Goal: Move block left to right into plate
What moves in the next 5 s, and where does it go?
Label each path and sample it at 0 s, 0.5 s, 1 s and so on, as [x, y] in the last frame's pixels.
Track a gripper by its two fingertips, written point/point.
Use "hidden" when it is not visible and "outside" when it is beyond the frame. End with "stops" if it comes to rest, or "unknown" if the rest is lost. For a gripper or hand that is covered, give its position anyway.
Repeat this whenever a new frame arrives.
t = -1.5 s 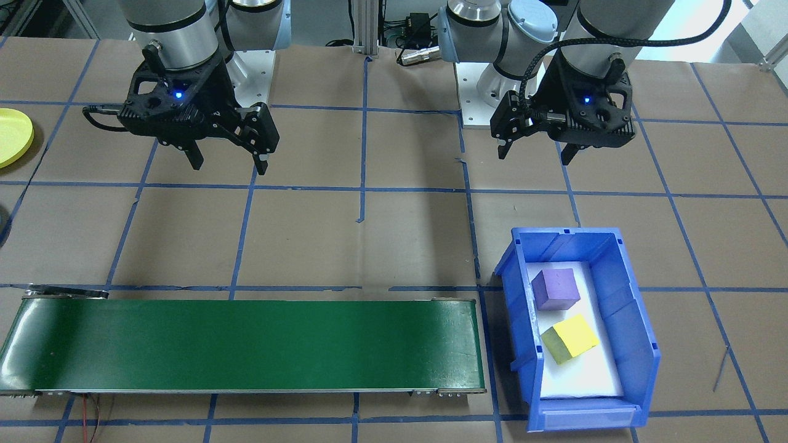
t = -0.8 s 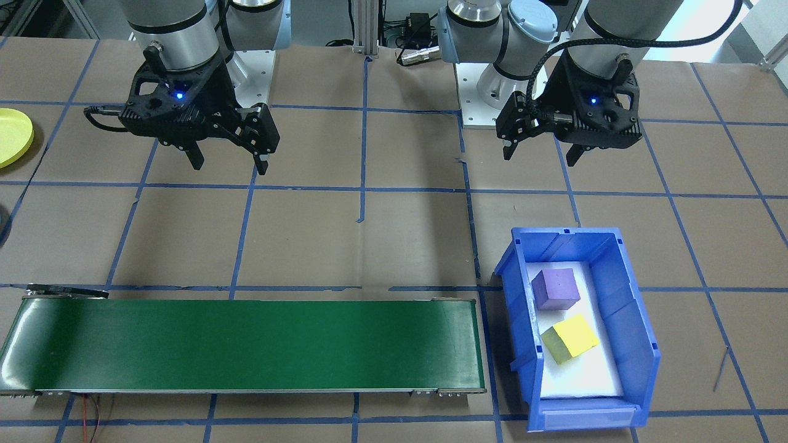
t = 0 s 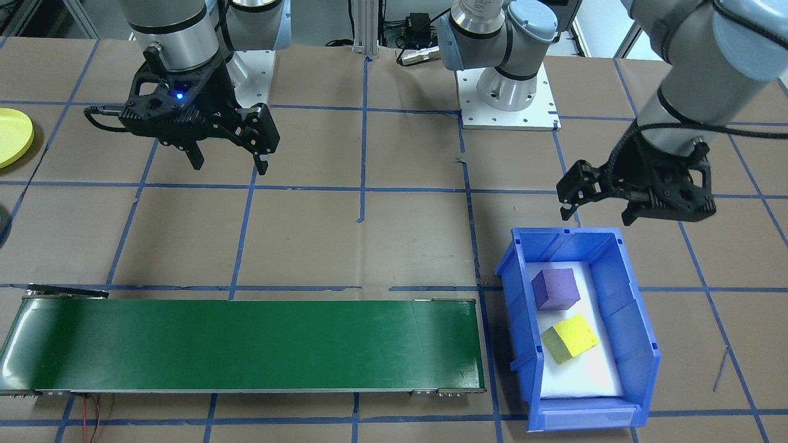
purple block: [555, 288] [555, 288] [555, 288] [555, 288] [555, 288] [564, 284] [575, 279] [526, 299] [445, 334] [439, 345] [427, 351]
right gripper: [565, 219]/[627, 224] [560, 243]/[615, 255] [554, 268]/[604, 286] [547, 280]/[593, 304] [539, 279]/[581, 306] [543, 275]/[591, 292] [551, 269]/[605, 275] [504, 285]/[556, 292] [430, 314]/[475, 330] [441, 319]/[496, 336] [476, 325]/[532, 339]

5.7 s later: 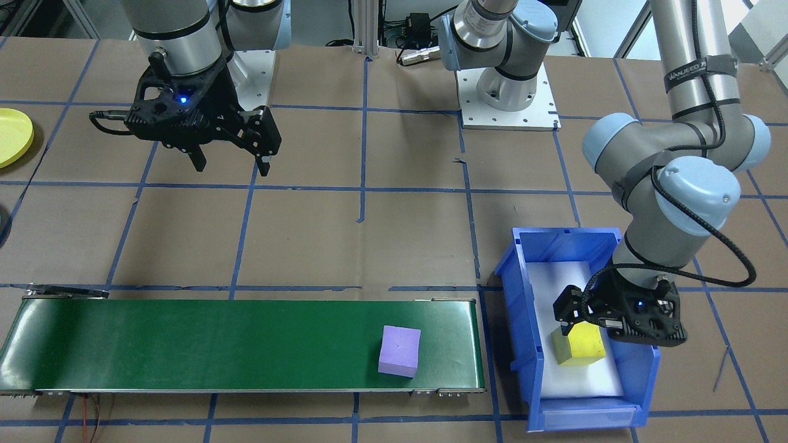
purple block: [399, 351] [379, 351] [360, 351] [340, 351] [320, 351] [300, 351] [280, 351] [260, 351] [240, 351] [220, 351] [200, 351]
yellow block: [577, 343] [577, 345] [577, 346] [565, 340] [539, 326] [513, 312] [478, 322] [442, 332] [410, 334] [382, 325] [361, 322]
right gripper: [564, 332]/[608, 338] [561, 338]/[604, 345] [559, 343]/[599, 352] [544, 336]/[586, 345] [516, 317]/[562, 322] [487, 297]/[538, 299] [458, 310]/[503, 317] [428, 323]/[468, 338] [416, 331]/[460, 349] [426, 331]/[486, 347] [481, 308]/[531, 319]

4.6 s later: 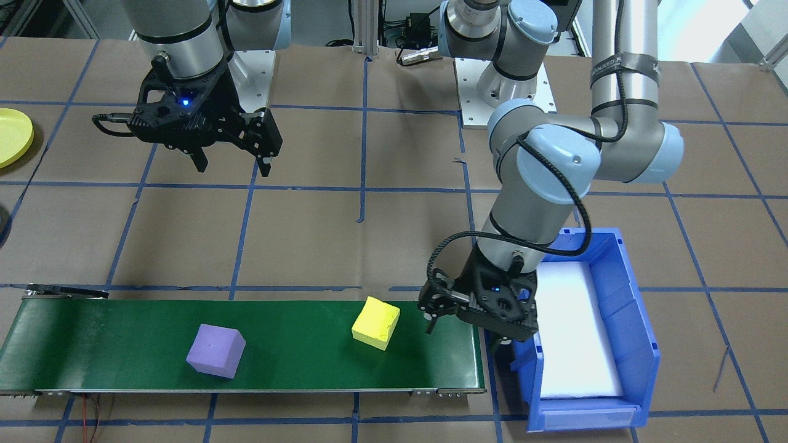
purple block: [215, 351] [195, 351] [175, 351] [155, 351] [135, 351] [114, 351] [93, 351] [73, 351] [65, 351] [57, 352] hidden
yellow block: [376, 322] [356, 322] [337, 322] [318, 322] [299, 322] [280, 322] [261, 322] [241, 322] [223, 323] [204, 324] [186, 323]
left gripper: [202, 171]/[266, 176] [202, 171]/[266, 176] [202, 171]/[266, 176] [200, 172]/[264, 177] [193, 179]/[253, 183] [144, 229]/[174, 230] [96, 279]/[94, 276] [47, 330]/[15, 322] [60, 341]/[19, 336] [73, 352]/[24, 349] outside
right gripper: [428, 331]/[492, 347] [498, 301]/[543, 310] [567, 270]/[593, 274] [604, 237]/[618, 238] [605, 204]/[615, 205] [601, 199]/[611, 200] [597, 194]/[607, 196] [593, 190]/[603, 191] [592, 191]/[602, 192] [591, 192]/[601, 193] [585, 191]/[606, 192]

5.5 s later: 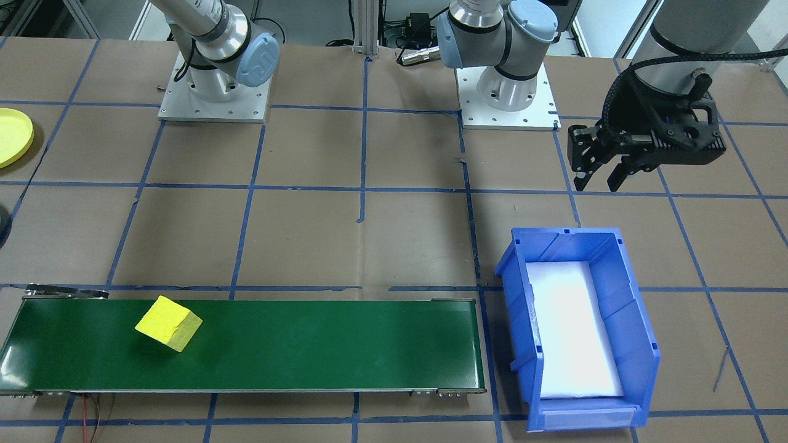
yellow block: [169, 322] [150, 322] [131, 322] [112, 322] [94, 322] [76, 323] [59, 324] [50, 325] [47, 325] [44, 325] hidden
left gripper: outside outside outside outside [9, 268]/[0, 263] [23, 281]/[6, 277] [52, 305]/[17, 303] [63, 317]/[20, 316] [60, 321]/[17, 318] [58, 324]/[15, 320] outside
right gripper: [579, 190]/[613, 191] [563, 184]/[608, 186] [548, 178]/[603, 182] [531, 172]/[595, 176] [511, 165]/[573, 164] [504, 162]/[566, 158] [510, 163]/[572, 158] stops

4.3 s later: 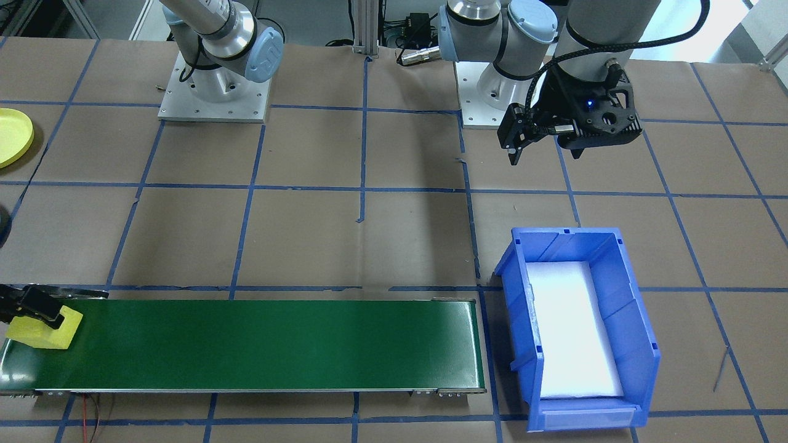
yellow block: [44, 325] hidden hidden hidden hidden hidden [2, 141] stops
left gripper: [58, 324]/[15, 320] outside outside outside outside outside outside outside outside [104, 137]/[159, 135] [168, 146]/[224, 151]

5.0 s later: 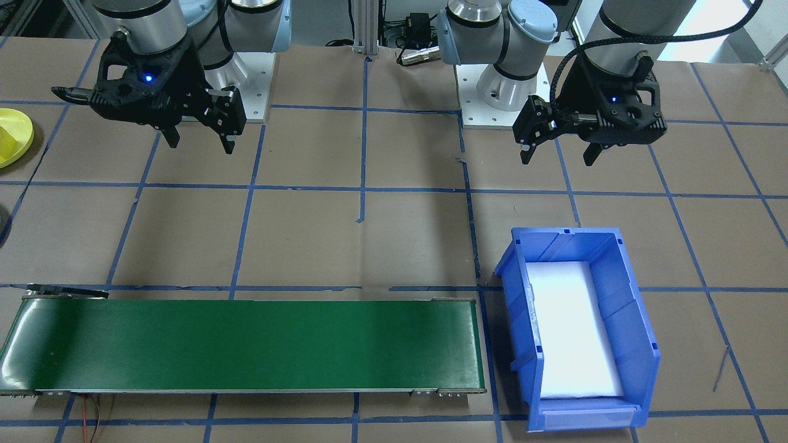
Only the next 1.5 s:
right gripper: [524, 164]/[589, 165] [515, 161]/[579, 164] [505, 158]/[569, 163] [496, 155]/[560, 163]

